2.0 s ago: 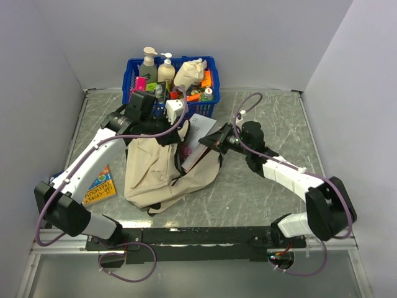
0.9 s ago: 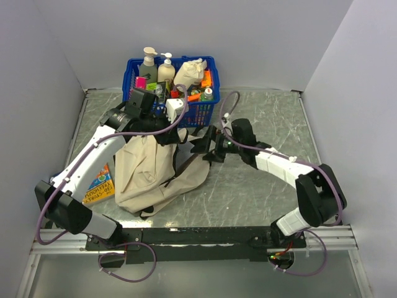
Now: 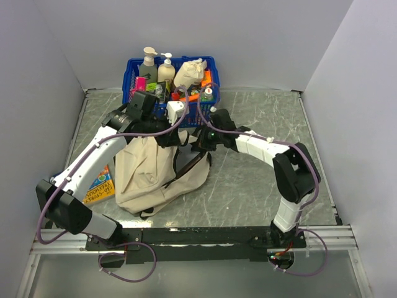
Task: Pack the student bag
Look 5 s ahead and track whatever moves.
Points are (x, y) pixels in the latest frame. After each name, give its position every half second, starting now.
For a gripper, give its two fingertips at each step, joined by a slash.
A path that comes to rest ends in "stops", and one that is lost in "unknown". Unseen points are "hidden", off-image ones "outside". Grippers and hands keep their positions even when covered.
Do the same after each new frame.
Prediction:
beige backpack: (161, 171) (161, 171) (160, 172) (159, 173) (158, 174) (163, 172) (181, 171) (199, 171) stops
robot's left gripper: (181, 144)/(181, 144) (182, 144)/(182, 144) (182, 144)/(182, 144) (182, 144)/(182, 144) (183, 144)/(183, 144) (185, 141)/(185, 141) (203, 141)/(203, 141) (180, 120)/(185, 126) (88, 144)/(102, 144) (57, 191)/(78, 185) (53, 206)/(74, 197)
robot's right gripper: (192, 149)/(192, 149) (191, 153)/(191, 153) (207, 145)/(212, 145) (195, 154)/(198, 154) (180, 167)/(181, 167) (187, 161)/(188, 162) (231, 146)/(233, 147) (224, 135)/(240, 140) (229, 135)/(248, 139) (228, 138)/(246, 140) (230, 142)/(248, 143)

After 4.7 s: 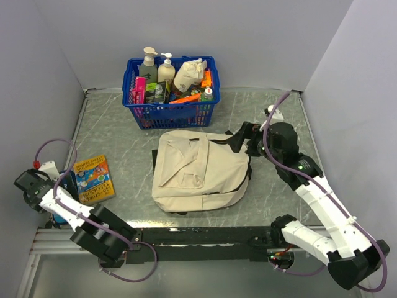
beige backpack: (201, 171) (201, 171) (201, 171) (201, 171) (201, 171) (201, 171) (202, 171) (202, 171) (204, 171) (221, 170) (237, 169)
yellow and blue paperback book: (94, 180) (94, 180) (98, 178) (109, 171) (120, 164) (131, 158) (141, 152) (140, 152) (141, 153) (146, 154) (156, 156)
blue pencil case: (63, 196) (63, 196) (68, 193) (82, 185) (95, 177) (108, 169) (120, 162) (116, 162) (114, 162) (117, 168) (122, 179)
robot's left gripper: (51, 206)/(73, 197) (46, 208)/(66, 199) (48, 205)/(48, 205) (45, 209)/(45, 209) (62, 195)/(62, 195) (92, 174)/(92, 174) (112, 170)/(112, 170) (92, 175)/(92, 175) (96, 146)/(96, 146) (105, 142)/(105, 142) (128, 154)/(128, 154)
robot's right gripper: (228, 140)/(247, 142) (230, 143)/(248, 144) (229, 145)/(247, 147) (230, 146)/(247, 148) (229, 145)/(246, 148) (225, 145)/(243, 148) (164, 142)/(182, 138) (145, 168)/(161, 164) (139, 173)/(154, 167) (173, 163)/(190, 162) (168, 156)/(185, 155)

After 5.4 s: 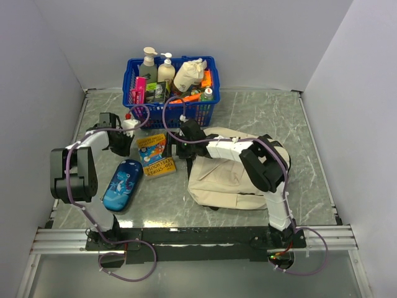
yellow and blue paperback book: (156, 156) (158, 155) (161, 153) (162, 156) (163, 151) (171, 154) (171, 156) (214, 139) (262, 123) (296, 133) (319, 139)
robot's left gripper: (130, 154)/(130, 154) (140, 153)/(140, 153) (147, 149)/(147, 149) (150, 151)/(150, 151) (152, 152)/(152, 152) (159, 155)/(159, 155) (158, 157)/(158, 157) (157, 126)/(157, 126) (223, 155)/(224, 157) (258, 163)/(262, 185) (270, 166)/(277, 186)
robot's right gripper: (163, 155)/(179, 156) (161, 151)/(175, 155) (162, 149)/(175, 155) (166, 149)/(176, 159) (164, 137)/(172, 146) (164, 147)/(175, 154) (172, 154)/(174, 156) (207, 120)/(209, 122) (261, 123)/(263, 125) (303, 133)/(306, 136) (316, 139)/(319, 143)

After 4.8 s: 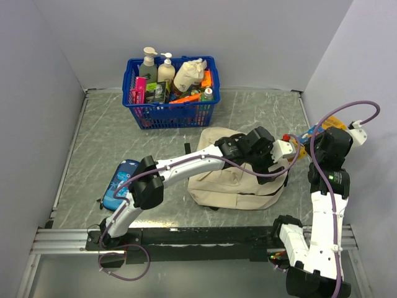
beige backpack: (238, 169) (238, 169) (238, 169) (238, 169) (238, 169) (237, 168) (235, 166) (233, 165) (231, 166) stops
yellow and blue paperback book: (318, 138) (321, 140) (324, 142) (327, 142) (330, 143) (330, 143) (328, 144) (312, 139) (275, 149) (258, 155) (256, 156)
robot's left gripper: (268, 161)/(274, 181) (274, 172)/(282, 191) (273, 168)/(273, 168) (261, 163)/(273, 180) (278, 170)/(290, 189) (277, 168)/(283, 177) (268, 171)/(268, 171) (242, 145)/(242, 145) (243, 148)/(243, 148) (248, 151)/(248, 151) (247, 152)/(247, 152)
robot's right gripper: (312, 138)/(316, 142) (321, 138)/(325, 142) (322, 142)/(326, 146) (326, 143)/(329, 148) (328, 144)/(331, 148) (328, 146)/(331, 151) (327, 148)/(330, 152) (314, 138)/(317, 142) (270, 149)/(272, 151) (248, 151)/(250, 153) (247, 153)/(261, 162)

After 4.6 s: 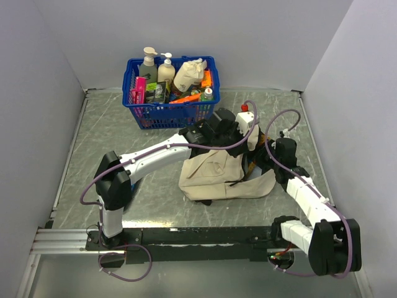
beige backpack: (228, 167) (228, 167) (228, 167) (228, 167) (228, 167) (227, 167) (223, 168) (221, 169) (219, 169) (212, 169) (209, 169)
yellow and blue paperback book: (256, 156) (256, 156) (256, 157) (255, 159) (254, 160) (249, 162) (238, 161) (237, 161) hidden hidden hidden
robot's left gripper: (248, 151)/(248, 151) (245, 150)/(245, 150) (235, 138)/(235, 138) (242, 151)/(242, 151) (244, 155)/(244, 155) (244, 156)/(244, 156) (245, 157)/(245, 157) (245, 157)/(245, 157) (246, 157)/(246, 157) (246, 157)/(246, 157) (217, 131)/(225, 141)
robot's right gripper: (246, 155)/(249, 157) (253, 150)/(269, 160) (269, 151)/(273, 154) (268, 152)/(273, 155) (272, 144)/(279, 152) (264, 141)/(271, 149) (250, 143)/(256, 151) (260, 149)/(262, 151) (252, 152)/(252, 152) (236, 146)/(238, 148) (261, 125)/(276, 139)

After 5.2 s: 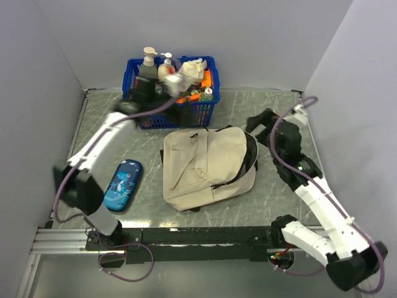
blue pencil case: (122, 185) (122, 185) (122, 185) (128, 187) (136, 188) (143, 179) (143, 171) (146, 168) (176, 124) (265, 121) (277, 139)
robot's left gripper: (185, 113)/(198, 123) (94, 149)/(111, 154) (90, 172)/(107, 180) (99, 179)/(114, 189) (108, 179)/(122, 191) (116, 175)/(129, 187) (122, 159)/(135, 169) (125, 159)/(138, 169) (133, 126)/(145, 139) (211, 134)/(219, 150) (216, 137)/(225, 153)
robot's right gripper: (249, 119)/(266, 130) (156, 147)/(173, 145) (140, 170)/(153, 171) (133, 178)/(148, 180) (133, 178)/(148, 182) (137, 170)/(149, 176) (137, 172)/(146, 177) (142, 171)/(149, 173) (166, 133)/(173, 134) (257, 127)/(266, 129) (267, 145)/(276, 150)

